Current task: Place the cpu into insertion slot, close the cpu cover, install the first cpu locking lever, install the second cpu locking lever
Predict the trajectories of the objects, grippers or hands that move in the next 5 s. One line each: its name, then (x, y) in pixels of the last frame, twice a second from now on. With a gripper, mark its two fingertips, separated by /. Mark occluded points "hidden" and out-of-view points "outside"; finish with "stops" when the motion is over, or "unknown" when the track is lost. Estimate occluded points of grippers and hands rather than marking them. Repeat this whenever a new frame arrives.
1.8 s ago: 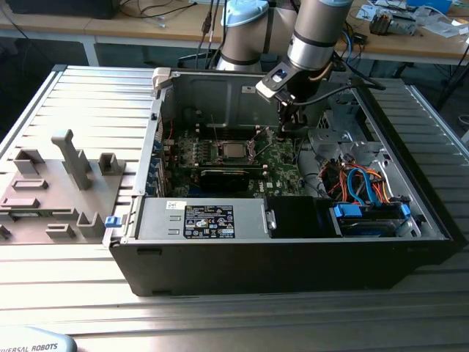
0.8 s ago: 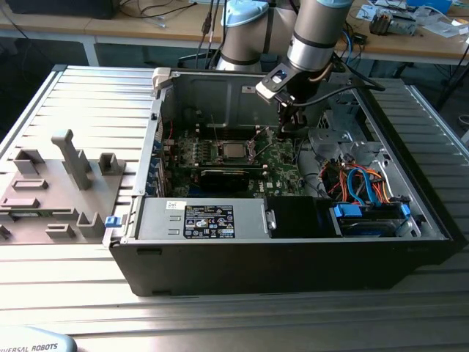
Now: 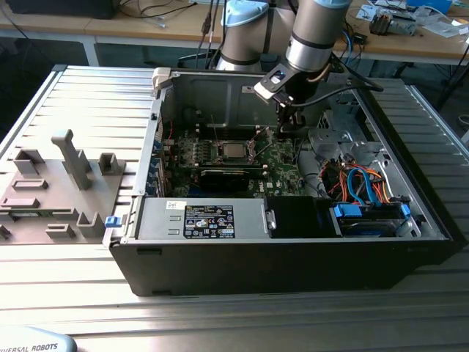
gripper: (281, 137)/(281, 137) (277, 137)/(277, 137) (275, 137)/(275, 137) (272, 137)/(272, 137) (271, 137)/(271, 137) (270, 137)/(270, 137) (269, 137)/(268, 137) stops

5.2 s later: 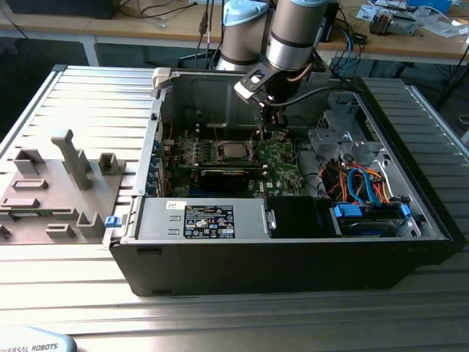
metal CPU socket cover: (256, 140) (255, 140) (254, 139) (254, 139) (254, 139) (253, 139) (253, 139) (252, 139) (252, 139) (249, 140) (239, 147)

